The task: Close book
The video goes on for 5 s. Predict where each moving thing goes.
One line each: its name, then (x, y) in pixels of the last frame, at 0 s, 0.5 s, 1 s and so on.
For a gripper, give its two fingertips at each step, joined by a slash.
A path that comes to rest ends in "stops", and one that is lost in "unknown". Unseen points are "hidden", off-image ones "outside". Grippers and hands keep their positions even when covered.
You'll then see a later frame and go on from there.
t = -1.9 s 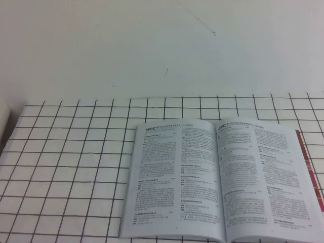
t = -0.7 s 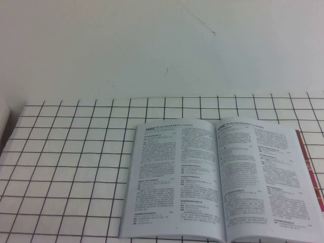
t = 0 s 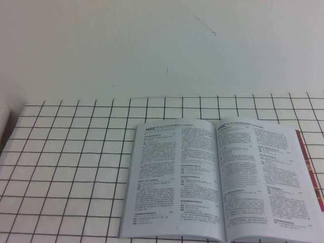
HEEC paperback book: (222, 180) (222, 180) (222, 180) (222, 180) (223, 180) (224, 180) (226, 180) (233, 179) (233, 173) (229, 180) (230, 180)
left gripper: outside outside (7, 185)/(6, 178) (56, 199)/(55, 191) (82, 196)/(81, 188) (100, 188)/(98, 181) (117, 180)/(116, 174) (142, 180)/(142, 174) (184, 144)/(184, 138) (214, 121)/(214, 114) (184, 139)/(185, 132)
right gripper: outside outside outside outside outside outside (232, 178)/(237, 186) (233, 178)/(239, 188) (236, 175)/(242, 183) (278, 91)/(284, 100) (266, 134)/(271, 142)

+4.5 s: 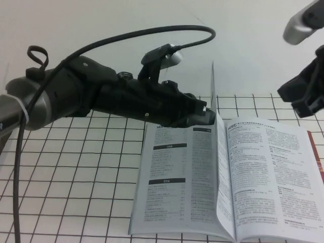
HEEC paperback book: (229, 180) (230, 180) (231, 180) (237, 179) (247, 178) (255, 175) (263, 174) (271, 179) (278, 184) stops
left gripper: (214, 121)/(214, 114) (184, 139)/(185, 132) (154, 157)/(156, 151) (156, 163)/(158, 157) (179, 163)/(181, 156) (206, 144)/(209, 138) (215, 115)/(218, 108) (186, 113)/(190, 105) (157, 110)/(162, 101) (133, 145)/(135, 136) (109, 180)/(109, 171)
right gripper: (278, 91)/(284, 100) (266, 134)/(271, 142) (253, 177)/(258, 185) (247, 194)/(253, 201) (247, 194)/(253, 201) (249, 194)/(255, 201) (251, 193)/(257, 200) outside outside outside outside

